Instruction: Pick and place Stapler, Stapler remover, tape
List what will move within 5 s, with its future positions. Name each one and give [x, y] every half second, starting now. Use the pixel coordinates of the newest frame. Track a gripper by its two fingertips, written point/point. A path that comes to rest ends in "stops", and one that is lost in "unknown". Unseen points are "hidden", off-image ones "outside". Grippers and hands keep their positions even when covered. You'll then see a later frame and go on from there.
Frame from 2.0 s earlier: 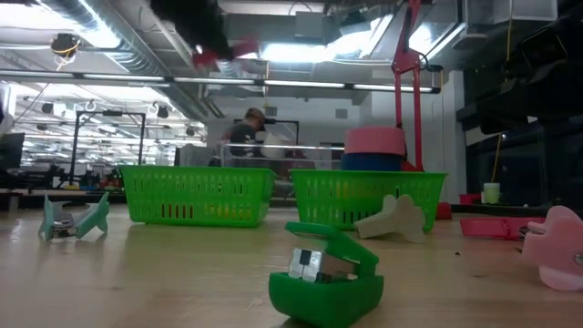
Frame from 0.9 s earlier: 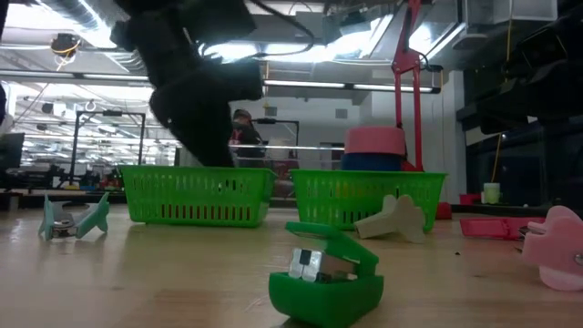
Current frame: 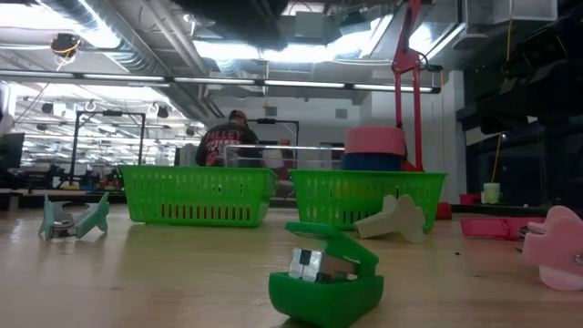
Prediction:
green mini stapler: [326, 275] [326, 275] [326, 275] [326, 275] [326, 275] [320, 274] [290, 268] [240, 254] [212, 242] [194, 234] [194, 234]
robot's left gripper: [284, 47]/[273, 40] outside [323, 14]/outside [326, 113]/[375, 58] [297, 217]/[379, 171] [454, 118]/outside [396, 263]/[581, 160] [298, 291]/[404, 253] [230, 215]/[273, 202] [209, 137]/[251, 113] [179, 168]/[229, 156]

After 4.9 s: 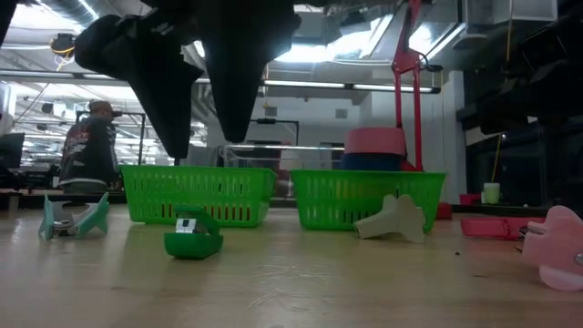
green mini stapler: [194, 234] [194, 234] [192, 234] [209, 177] [239, 83] [241, 88] [233, 129] [219, 196] [219, 202] hidden hidden
robot's left gripper: [182, 157]/[232, 142] [165, 227]/[218, 227] [191, 252]/[209, 253] [236, 218]/[255, 214] [264, 95]/[278, 87] [226, 98]/[231, 95] [245, 131]/[244, 130] [227, 202]/[225, 203] [239, 187]/[235, 189] [248, 145]/[246, 146] [246, 119]/[247, 117]

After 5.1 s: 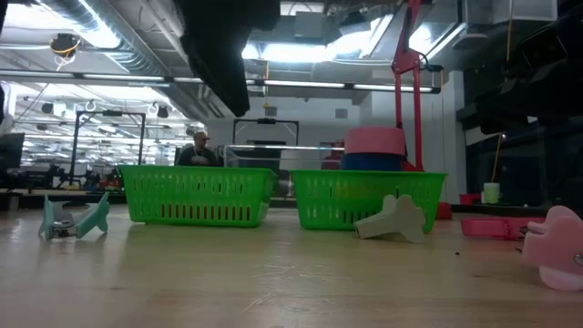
robot's left gripper: [243, 115]/[246, 112] [240, 109]/[251, 99] [304, 114]/[317, 104] [217, 125]/[216, 113] [92, 134]/[118, 130] [76, 167]/[108, 172] [62, 175]/[97, 182] [88, 211]/[122, 216] [70, 232]/[104, 239] [106, 226]/[113, 227] [89, 225]/[125, 230]

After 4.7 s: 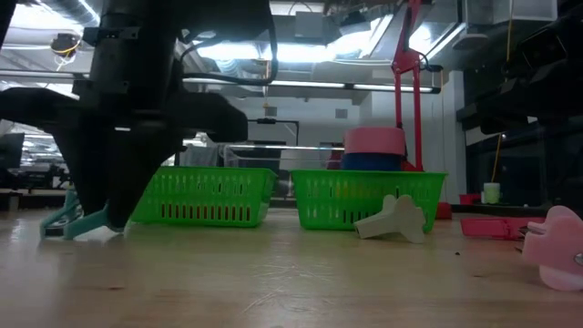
teal staple remover: [79, 219] [73, 219] [72, 219] [70, 219] [70, 219] [93, 185] [218, 86] [298, 76] [291, 111] [283, 134] [277, 148]
robot's left gripper: [100, 225]/[118, 227] [79, 224]/[117, 229] [83, 208]/[115, 210] [83, 225]/[113, 229] [98, 227]/[111, 228] [108, 222]/[117, 222] [254, 88]/[260, 82] [314, 67]/[316, 63] [299, 105]/[299, 104] [291, 137]/[291, 137] [289, 139]/[289, 139]

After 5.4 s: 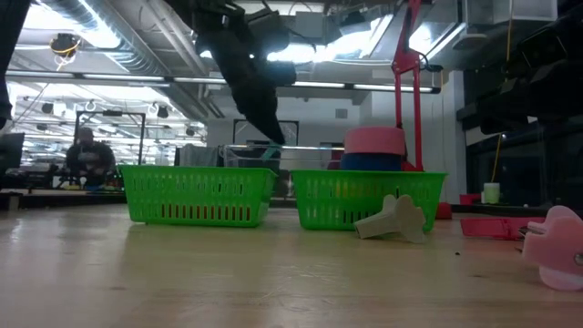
teal staple remover: [271, 151] [267, 157] [269, 171] hidden hidden hidden hidden hidden hidden hidden hidden
robot's left gripper: [283, 145]/[283, 145] [276, 149]/[275, 150] [274, 168]/[274, 169] [270, 175]/[270, 176] [273, 156]/[274, 158] [260, 144]/[265, 145] [282, 115]/[288, 114] [299, 75]/[305, 74] [294, 67]/[307, 64] [278, 86]/[293, 80] [277, 85]/[294, 78]
robot's right gripper: [490, 96]/[480, 100] [490, 96]/[480, 100] [490, 96]/[480, 100] [490, 96]/[480, 100] [490, 96]/[480, 100] [490, 96]/[480, 100] [490, 96]/[480, 100] [490, 96]/[480, 100] [490, 96]/[480, 100] [504, 91]/[492, 95] [522, 87]/[507, 91]

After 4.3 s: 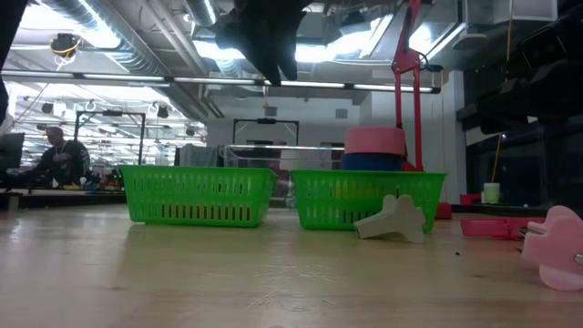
robot's left gripper: [279, 84]/[292, 80] [278, 85]/[293, 78] [277, 84]/[293, 76] [290, 67]/[299, 54] [302, 62]/[303, 51] [335, 57]/[338, 48] outside [248, 66]/[242, 63] [171, 104]/[168, 103] [191, 115]/[191, 113] [178, 98]/[174, 93]
robot's right gripper: [490, 96]/[480, 100] [522, 87]/[507, 91] [522, 87]/[507, 91] [522, 87]/[507, 91] [498, 88]/[487, 92] [467, 95]/[462, 97] stops

